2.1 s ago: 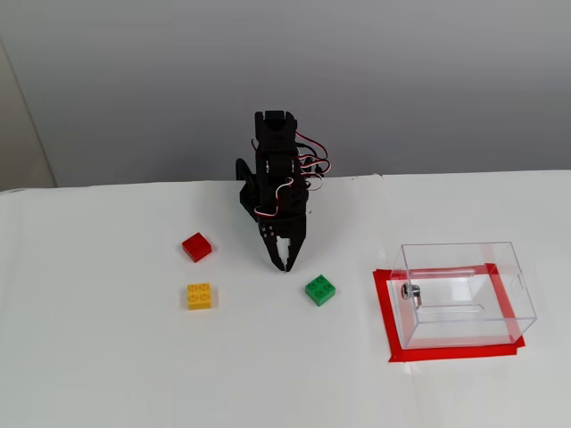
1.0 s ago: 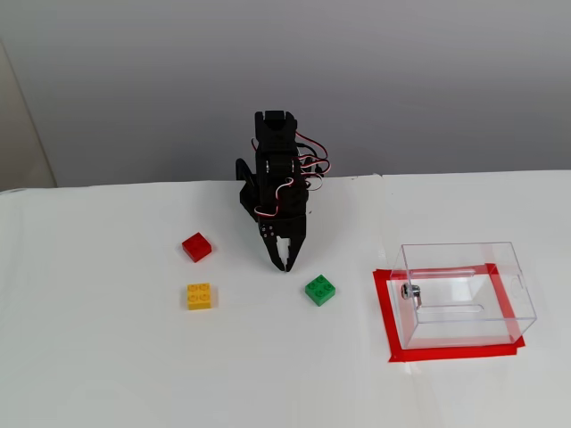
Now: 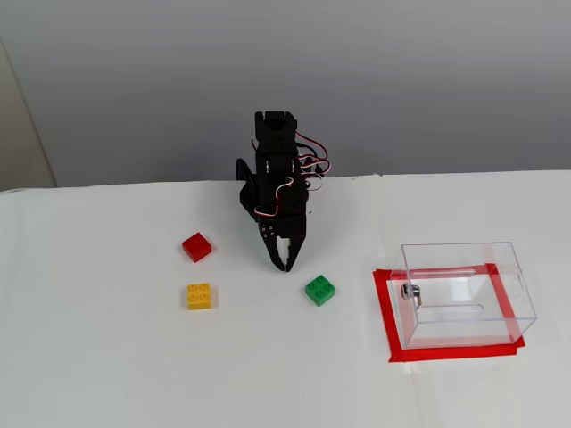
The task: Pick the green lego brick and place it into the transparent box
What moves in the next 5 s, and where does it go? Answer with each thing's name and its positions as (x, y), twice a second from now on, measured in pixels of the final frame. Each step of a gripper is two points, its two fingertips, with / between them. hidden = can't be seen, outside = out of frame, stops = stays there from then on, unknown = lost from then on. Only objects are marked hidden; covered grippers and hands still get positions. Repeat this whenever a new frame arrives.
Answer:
black robot gripper: (283, 270)/(288, 271) (283, 268)/(289, 269) (284, 267)/(290, 268) (293, 262)/(298, 263) (314, 252)/(319, 253) (318, 253)/(322, 253) (318, 263)/(324, 261) (297, 283)/(328, 271) (303, 287)/(337, 269) (304, 290)/(336, 271) (298, 295)/(331, 276)

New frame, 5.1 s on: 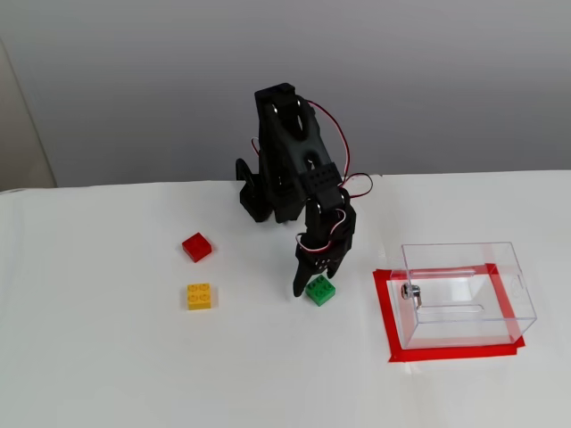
green lego brick: (320, 290) (320, 290) (320, 290) (328, 285) (336, 279) (367, 263) (403, 243) (442, 254) (456, 267) (458, 281) (457, 312)
black robot gripper: (297, 296)/(330, 277) (297, 300)/(330, 281) (300, 301)/(332, 284) (310, 294)/(338, 278) (321, 288)/(345, 273) (353, 273)/(373, 256) (390, 256)/(406, 236) (431, 267)/(443, 247) (448, 279)/(457, 259) (449, 285)/(459, 262) (447, 288)/(460, 260)

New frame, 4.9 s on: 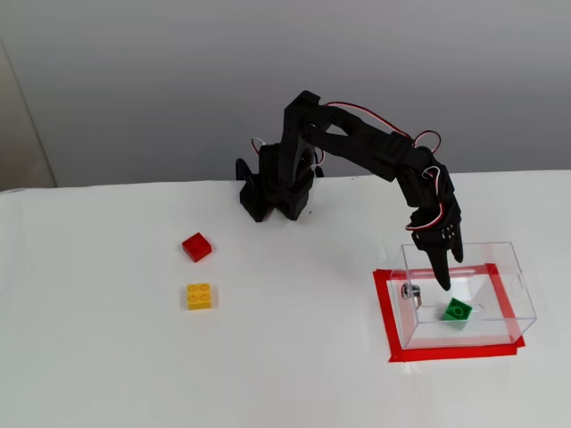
black robot gripper: (447, 290)/(459, 261) (443, 276)/(457, 249) (426, 249)/(435, 236) (379, 241)/(385, 239) (317, 250)/(323, 250) (289, 262)/(296, 263) (285, 276)/(291, 277) (285, 274)/(291, 275) stops

